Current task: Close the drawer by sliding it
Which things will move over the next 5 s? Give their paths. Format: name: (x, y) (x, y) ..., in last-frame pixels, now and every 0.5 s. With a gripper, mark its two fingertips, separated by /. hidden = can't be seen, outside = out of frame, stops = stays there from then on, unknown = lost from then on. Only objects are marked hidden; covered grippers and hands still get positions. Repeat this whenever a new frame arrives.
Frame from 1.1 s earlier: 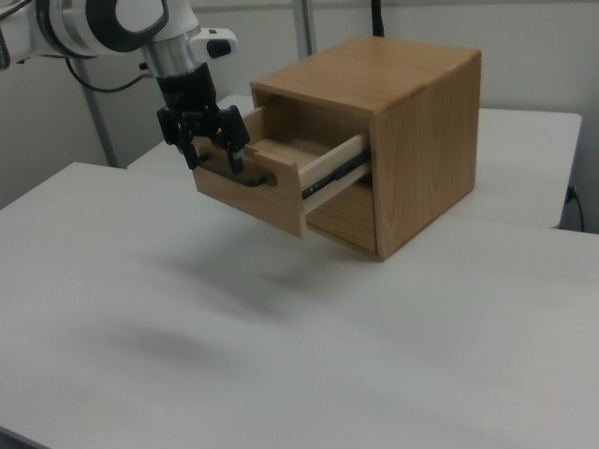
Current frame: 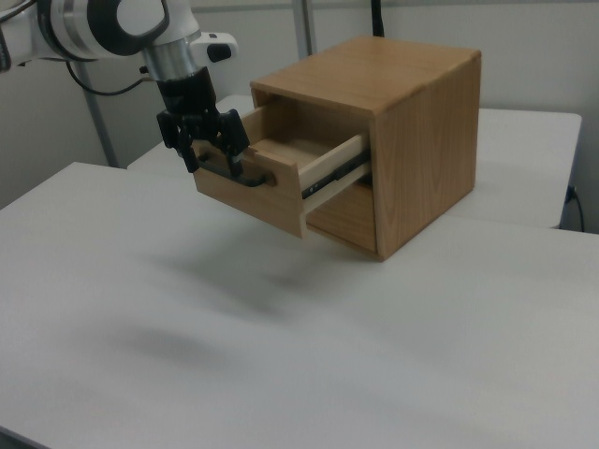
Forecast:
wooden drawer with black handle: (284, 164) (284, 164) (284, 164) (285, 163) (286, 162) (302, 151) (318, 139) (335, 128) (339, 125) stops
gripper: (238, 175)/(198, 171) (238, 181)/(193, 182) (223, 192)/(183, 192) (201, 191)/(200, 191) (219, 177)/(218, 177) (235, 179)/(235, 179) (264, 165)/(264, 165) (288, 148)/(288, 148) (302, 142)/(301, 142) (305, 143)/(305, 143) (273, 152)/(273, 151)

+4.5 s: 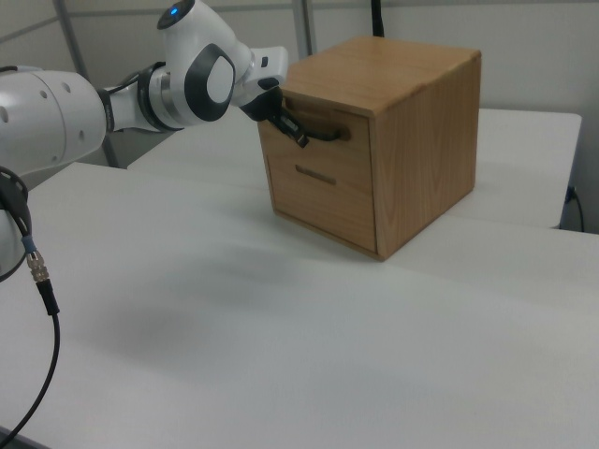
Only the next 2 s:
gripper: (305, 143)/(305, 143) (268, 153)/(268, 153) (198, 173)/(198, 173) (207, 188)/(184, 186) (213, 185)/(173, 177)

